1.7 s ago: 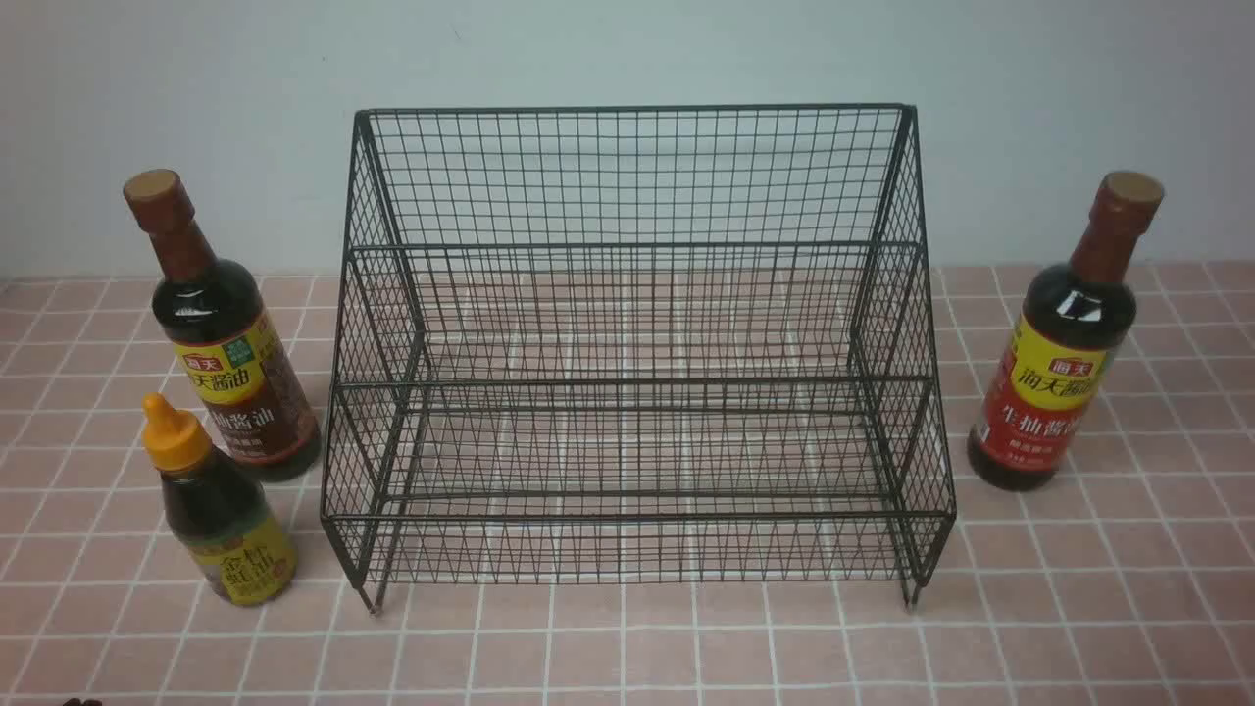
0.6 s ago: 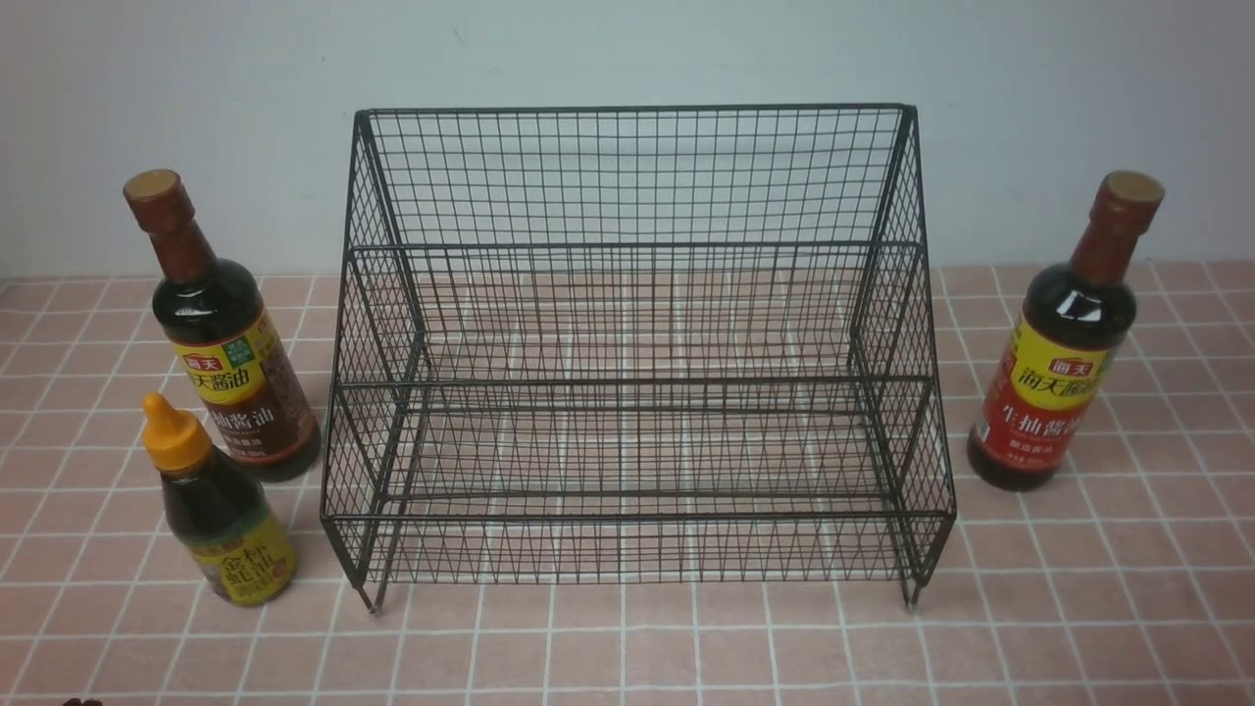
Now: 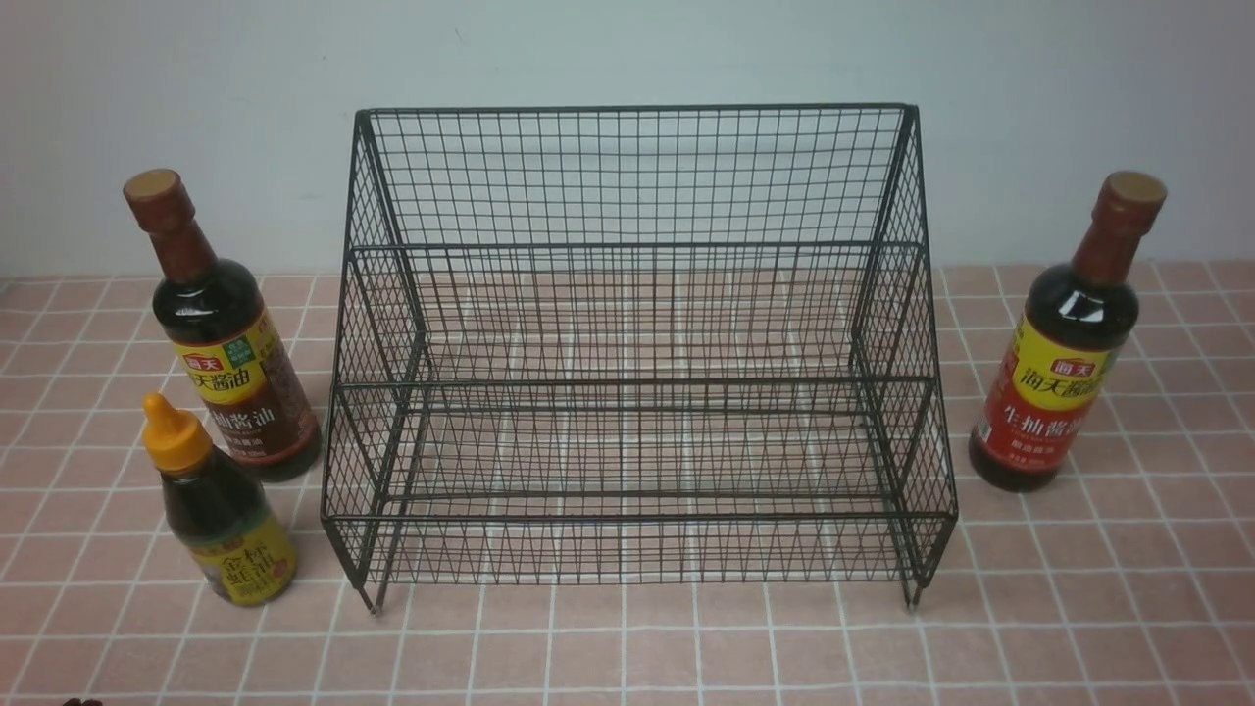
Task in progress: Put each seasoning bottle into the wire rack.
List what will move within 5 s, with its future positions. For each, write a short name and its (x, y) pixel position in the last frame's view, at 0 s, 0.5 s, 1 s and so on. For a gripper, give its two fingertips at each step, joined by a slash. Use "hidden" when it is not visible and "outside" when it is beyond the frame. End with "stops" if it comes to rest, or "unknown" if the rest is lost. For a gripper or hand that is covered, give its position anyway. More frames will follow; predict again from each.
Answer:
red-label soy sauce bottle: (1061, 347) (1061, 347) (1061, 347) (1061, 347) (1143, 228) (1132, 174) (980, 217) (828, 260) (788, 324) (764, 330) (753, 329)
right gripper: outside outside outside (1043, 169)/(1143, 157) outside outside outside (730, 92)/(777, 65) (736, 175)/(780, 146) (722, 173)/(771, 141) (724, 127)/(781, 94)

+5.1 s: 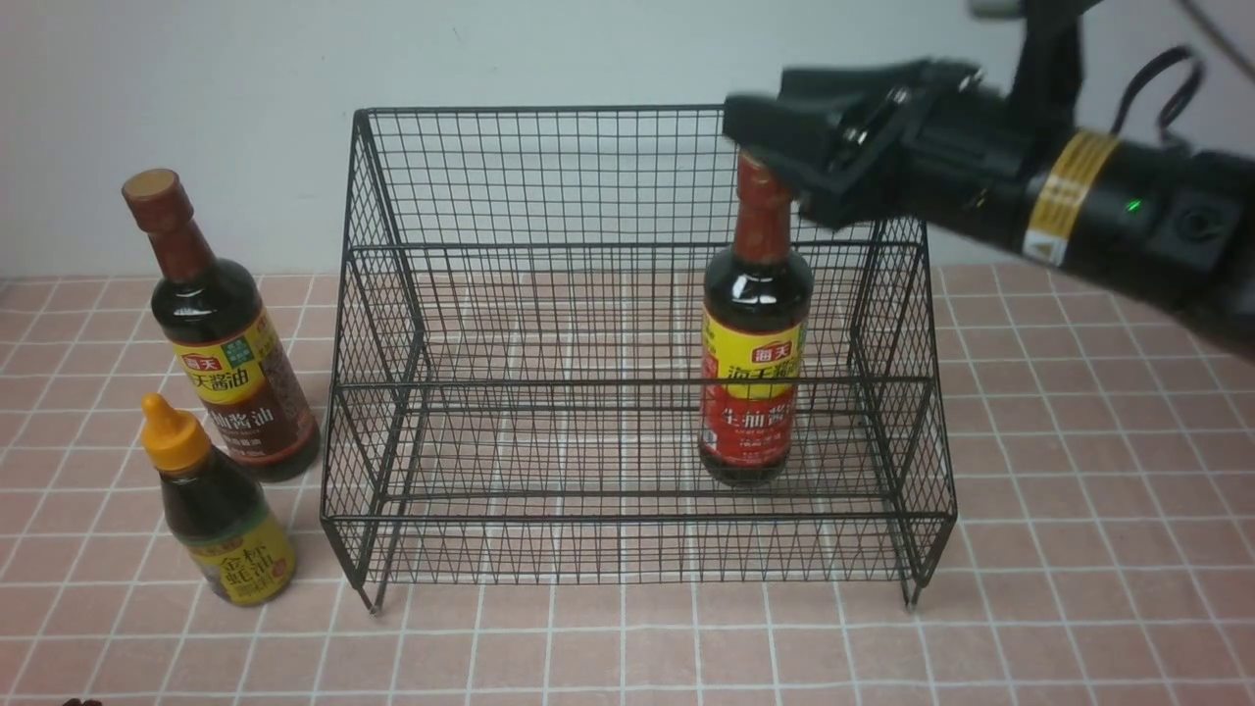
left gripper: outside outside outside outside outside outside outside outside outside (79, 376)/(145, 503) (171, 383)/(222, 461)
right gripper: (728, 114)/(786, 80) (1165, 43)/(1196, 8) outside outside outside outside outside outside outside outside outside

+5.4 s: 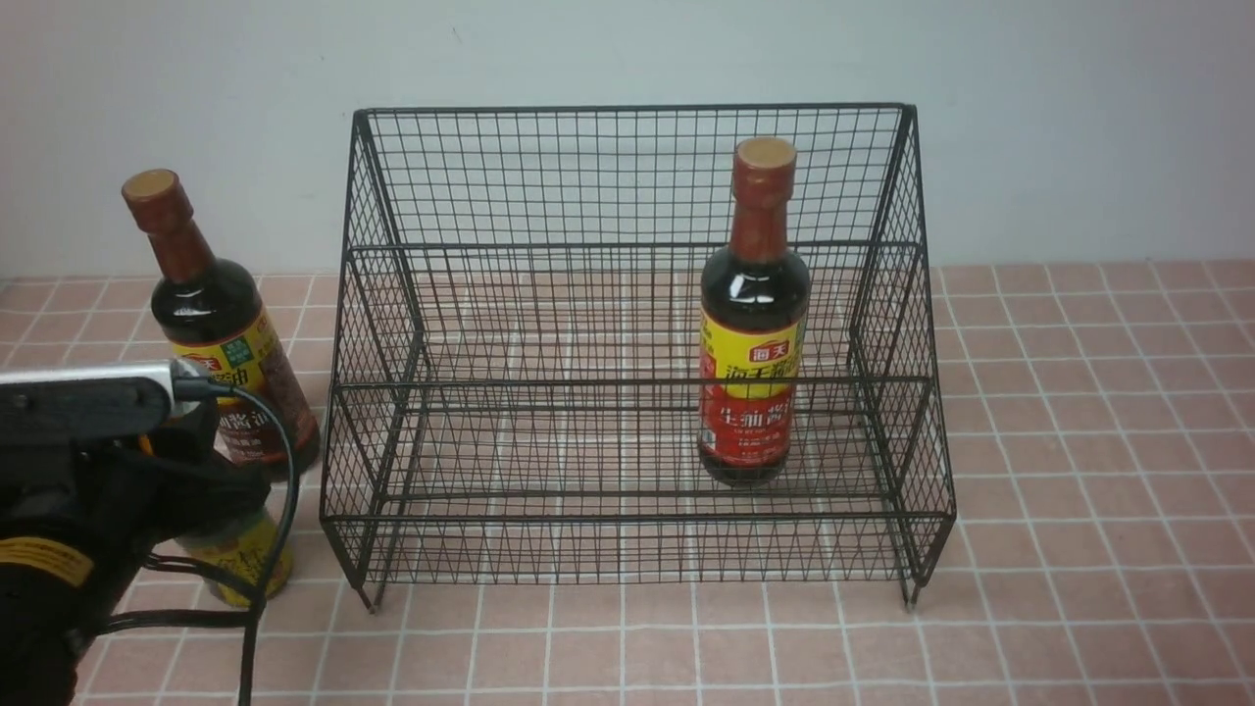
small orange-capped sauce bottle: (218, 512) (209, 416) (293, 375) (439, 425) (459, 465) stops
brown-label soy sauce bottle: (226, 343) (226, 343) (226, 343) (226, 343) (226, 343) (226, 343) (226, 343) (226, 343) (226, 343) (194, 290) (174, 66)
left gripper: (200, 416)/(261, 481) (189, 286)/(241, 391) (273, 246)/(323, 348) (435, 321)/(479, 391) (429, 321)/(457, 404) (311, 256)/(344, 330) (193, 190)/(231, 256) (146, 160)/(185, 216) (206, 182)/(239, 227) (208, 220)/(257, 259) outside

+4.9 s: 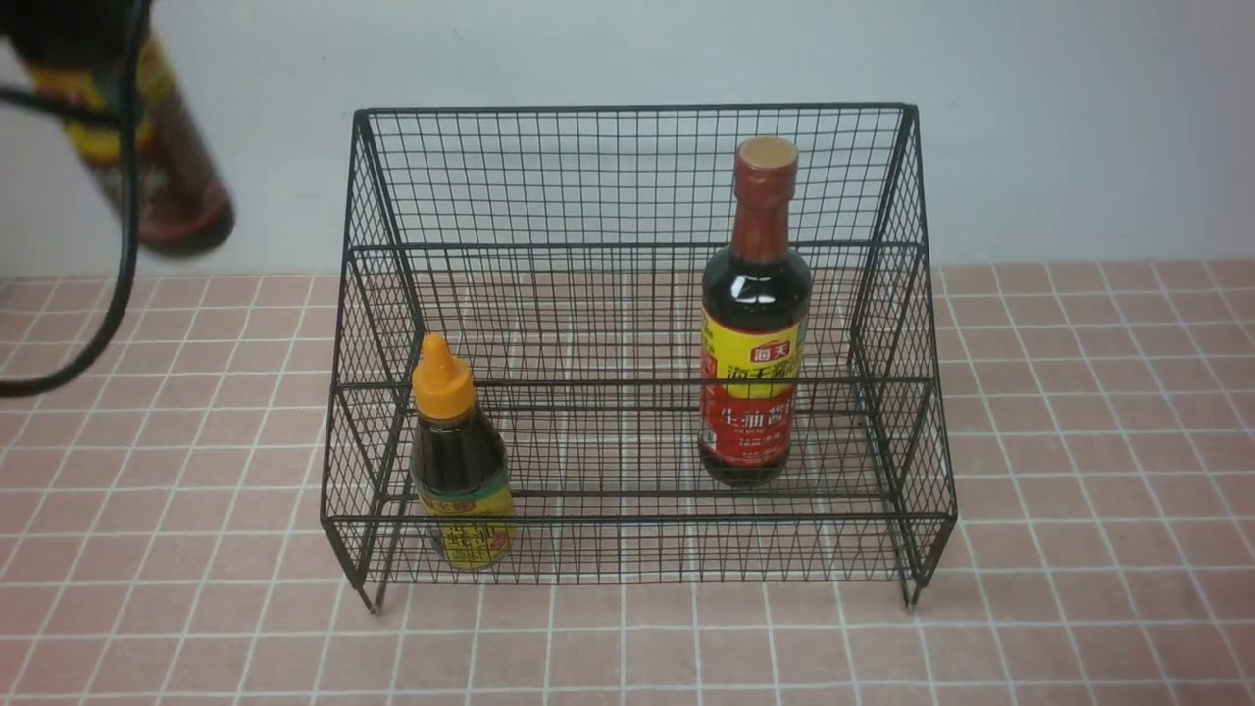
brown-label soy sauce bottle: (108, 82) (356, 20) (417, 126) (423, 210) (437, 241) (443, 255) stops
left gripper: outside outside (441, 0)/(514, 16) (444, 42)/(503, 91) (465, 60)/(513, 109) (463, 37)/(502, 92) outside outside outside outside outside

